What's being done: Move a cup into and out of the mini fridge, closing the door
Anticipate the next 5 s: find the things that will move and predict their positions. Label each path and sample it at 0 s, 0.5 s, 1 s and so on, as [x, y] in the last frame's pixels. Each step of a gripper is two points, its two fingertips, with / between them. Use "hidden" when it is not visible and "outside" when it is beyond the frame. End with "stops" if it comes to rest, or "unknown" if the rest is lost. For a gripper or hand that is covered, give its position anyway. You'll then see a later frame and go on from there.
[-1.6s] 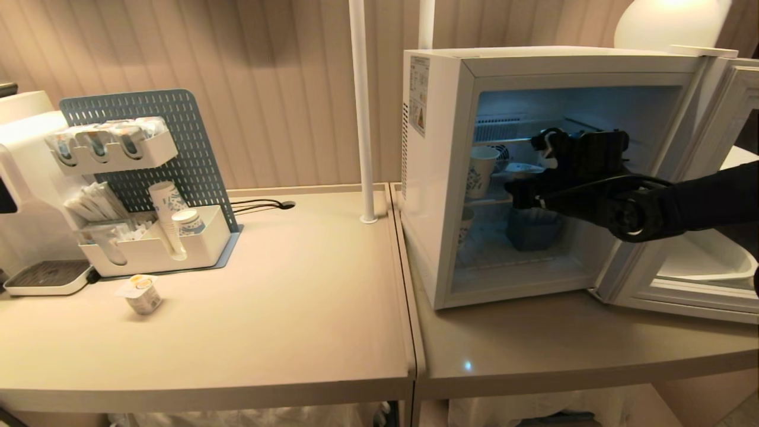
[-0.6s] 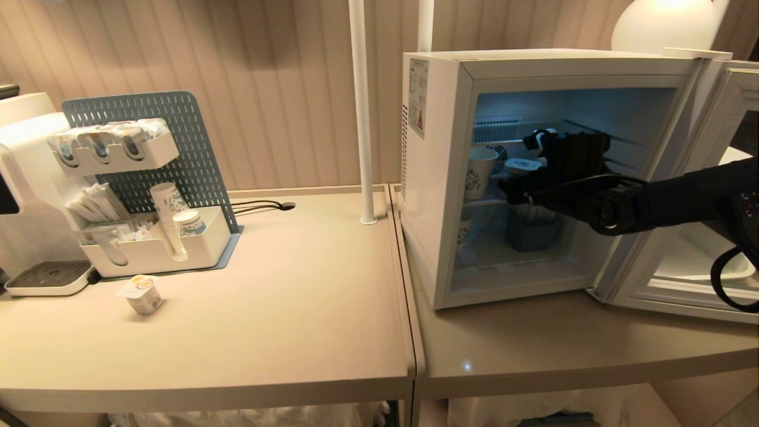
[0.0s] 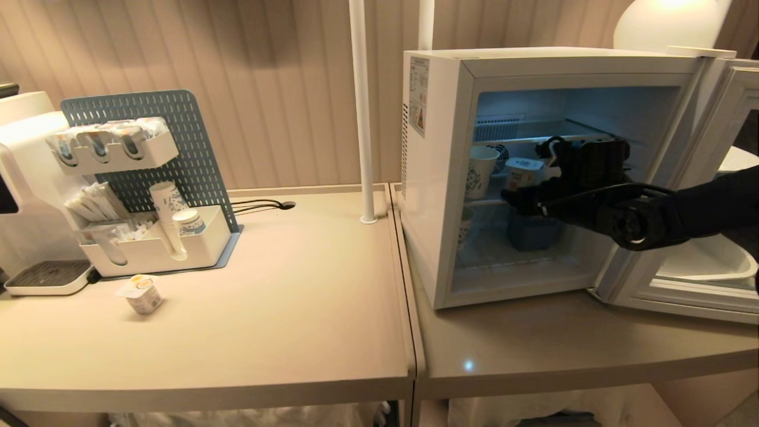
yogurt cup with blue lid: [522, 176] [522, 176] [522, 176] [522, 176] [522, 176] [522, 176] [539, 176] [585, 176] [634, 176] [685, 176] [715, 176]
yogurt cup with white and orange lid: [142, 295] [142, 295] [142, 295] [142, 295] [142, 295] [142, 295] [158, 294] [201, 292] [246, 291] [294, 289] [342, 287]
mini fridge door with glass window: [731, 195] [731, 195] [731, 195] [731, 195] [731, 195] [731, 195] [743, 195] [752, 217] [753, 252] hidden hidden
robot's right gripper: [501, 199]/[538, 193] [511, 199]/[555, 192] [588, 201]/[598, 199] [691, 102]/[693, 102] outside outside stops

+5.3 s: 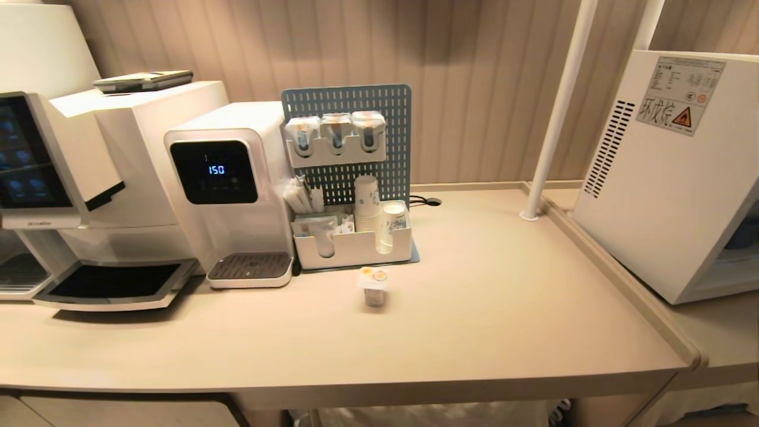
yogurt cup with white and orange lid: [374, 286] [401, 286] [429, 287] stops
robot's right gripper: outside outside outside [750, 349]/[752, 348] [556, 316]/[563, 312] [484, 292]/[510, 276] [452, 305]/[485, 284] [426, 317]/[464, 294] [417, 303]/[457, 285] [411, 297]/[452, 280] [413, 289]/[441, 278]

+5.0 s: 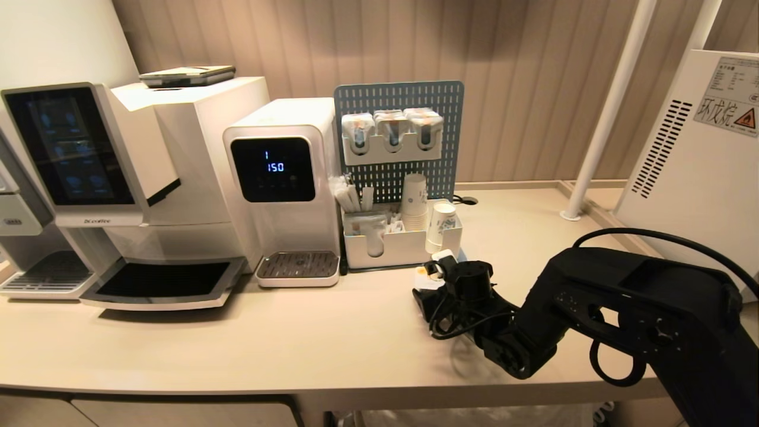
yogurt cup with white and orange lid: [431, 286] [447, 286] hidden hidden hidden hidden hidden hidden hidden hidden hidden
robot's right gripper: [413, 289]/[441, 278] [434, 289]/[446, 284] [548, 242]/[568, 240] outside/[703, 138] outside outside outside stops

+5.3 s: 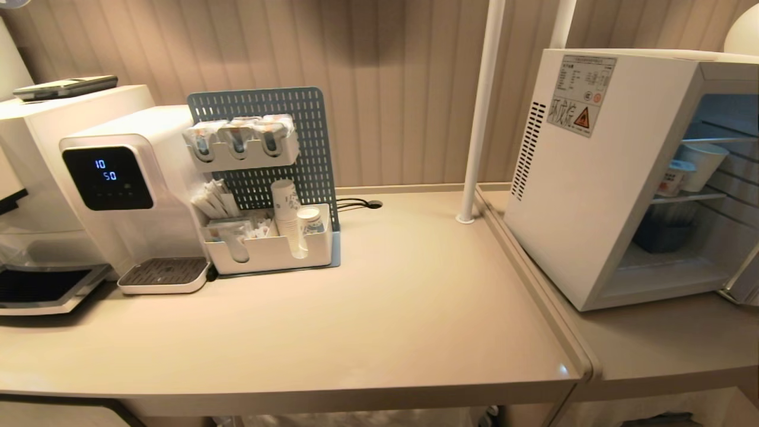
yogurt cup with blue lid: [674, 178] [622, 178] [574, 178] [562, 178] stops
yogurt cup with white and orange lid: hidden hidden hidden hidden hidden [621, 305] [568, 263] [538, 256] [532, 250] [528, 245] [528, 242]
mini fridge door with glass window: [754, 282] [753, 248] [753, 216] [751, 206] stops
robot's right gripper: outside outside outside outside [736, 379]/[757, 371] [605, 311]/[621, 307] [548, 263]/[563, 261] [524, 258]/[537, 256] [514, 255]/[527, 253] [515, 257]/[533, 255] [517, 261]/[549, 258]

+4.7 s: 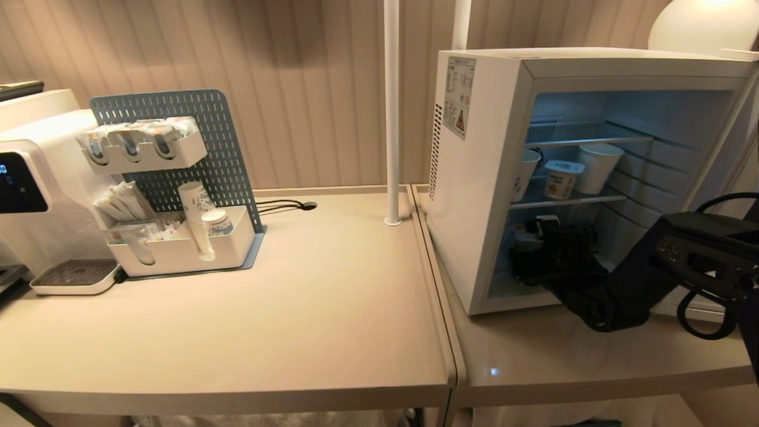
yogurt cup with blue lid: [562, 178] [562, 178] [562, 178] [562, 178] [562, 178] [562, 178] [562, 178] [562, 178] [559, 176] [541, 176] [507, 176]
yogurt cup with white and orange lid: [527, 243] [528, 242] [528, 242] [528, 242] [528, 242] [528, 242] [528, 242] [528, 242] [526, 240] [510, 238] [481, 238]
mini fridge door with glass window: [751, 206] [751, 206] [751, 206] [751, 206] [751, 206] [751, 206] [751, 206] [751, 206] [749, 204] [740, 201] [722, 200]
robot's right gripper: [514, 258]/[540, 256] [523, 272]/[563, 268] [576, 294]/[609, 290] [754, 300]/[756, 300] outside outside outside outside stops

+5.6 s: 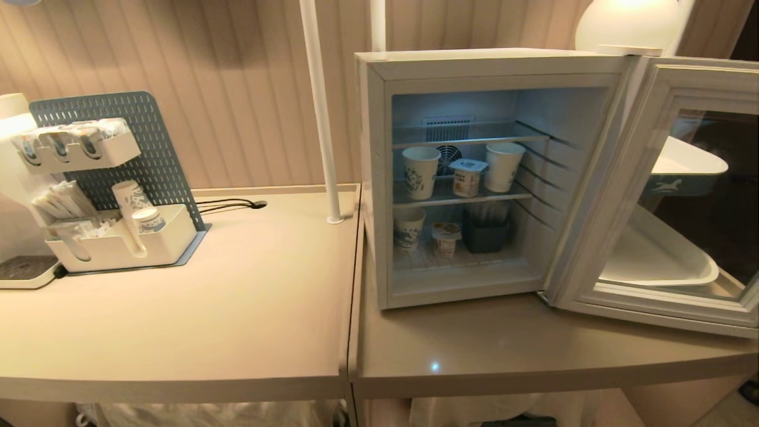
yogurt cup with blue lid: [467, 177] [419, 178] [369, 180] [322, 181] [315, 181] stops
yogurt cup with white and orange lid: [446, 238] [404, 240] [358, 241] [316, 243] [309, 243] stops
mini fridge door with glass window: [701, 198] [647, 200] [601, 201] [556, 203] [550, 204] [551, 204] [551, 204] [551, 204] [553, 207] [555, 214] [557, 220]
robot's right gripper: outside outside outside outside outside outside outside [718, 227]/[719, 228] [657, 227]/[657, 228] [598, 236]/[598, 236] [610, 243]/[610, 243]

